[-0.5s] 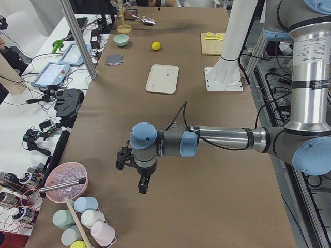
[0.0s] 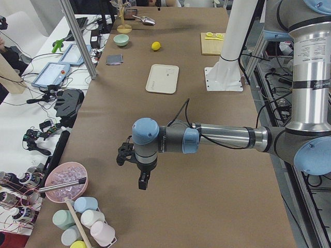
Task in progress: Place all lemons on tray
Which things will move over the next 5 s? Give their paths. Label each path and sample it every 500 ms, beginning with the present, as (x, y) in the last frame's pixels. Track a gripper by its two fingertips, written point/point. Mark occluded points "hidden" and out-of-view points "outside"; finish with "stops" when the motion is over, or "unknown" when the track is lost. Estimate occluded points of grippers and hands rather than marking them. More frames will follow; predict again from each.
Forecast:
green lemon: hidden hidden hidden hidden (149, 140) (149, 140) (149, 140) (149, 140) (149, 139) (149, 138) (151, 129)
left gripper: (142, 190)/(144, 187) (145, 191)/(147, 187) (148, 192)/(150, 188) (145, 177)/(146, 174) (140, 159)/(141, 157) (145, 147)/(145, 144) (147, 145)/(147, 141) (148, 143)/(149, 139) (148, 143)/(149, 138) (148, 143)/(149, 137) (149, 133)/(150, 128)
right gripper: (159, 10)/(159, 9) (158, 11)/(159, 10) (157, 12)/(158, 11) (156, 19)/(157, 18) (155, 28)/(155, 26) (155, 35)/(155, 33) (156, 41)/(156, 38) (156, 46)/(157, 44) (156, 47)/(157, 44) stops

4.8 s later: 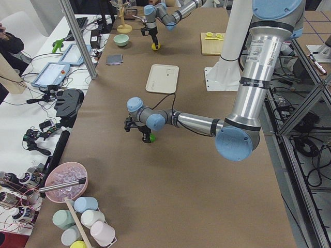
yellow lemon: (156, 46) (154, 47) (153, 48) (151, 50) hidden hidden hidden (159, 67) stops
green lemon: (149, 138) (152, 119) (155, 101) (158, 83) (160, 82) (162, 82) stops
left gripper: (147, 143)/(148, 137) (151, 124)/(151, 118) (154, 105)/(154, 100) (157, 86)/(157, 82) (159, 86)/(159, 81) (161, 86)/(161, 80) (159, 85)/(160, 80) (151, 82)/(152, 78) (149, 103)/(150, 100) (150, 136)/(151, 133) (150, 168)/(151, 165)
right gripper: (157, 49)/(157, 45) (155, 50)/(155, 46) (154, 51)/(153, 47) (153, 52)/(151, 48) (156, 58)/(154, 54) (159, 64)/(157, 61) (159, 66)/(157, 62) (153, 55)/(152, 52) (152, 44)/(151, 41) (152, 33)/(152, 31) (152, 21)/(153, 20)

